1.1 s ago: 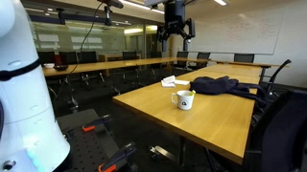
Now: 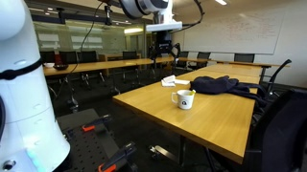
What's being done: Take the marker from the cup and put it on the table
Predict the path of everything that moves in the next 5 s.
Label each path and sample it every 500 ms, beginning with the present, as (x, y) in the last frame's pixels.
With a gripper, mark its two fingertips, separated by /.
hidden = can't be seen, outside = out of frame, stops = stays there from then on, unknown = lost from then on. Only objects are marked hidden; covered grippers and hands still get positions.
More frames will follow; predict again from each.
yellow marker: (188, 98) (188, 98) (188, 98) (188, 98) (188, 98) (188, 98) (188, 98) (188, 97) (190, 86) (199, 83) (207, 97)
gripper: (175, 67)/(157, 68) (177, 72)/(162, 74) (180, 73)/(168, 75) (180, 76)/(171, 78) (181, 85)/(178, 88) (184, 89)/(182, 91) (187, 93)/(185, 95) (189, 95)/(189, 96) (191, 86)/(190, 87) (200, 82)/(199, 82) (209, 101)/(210, 102)

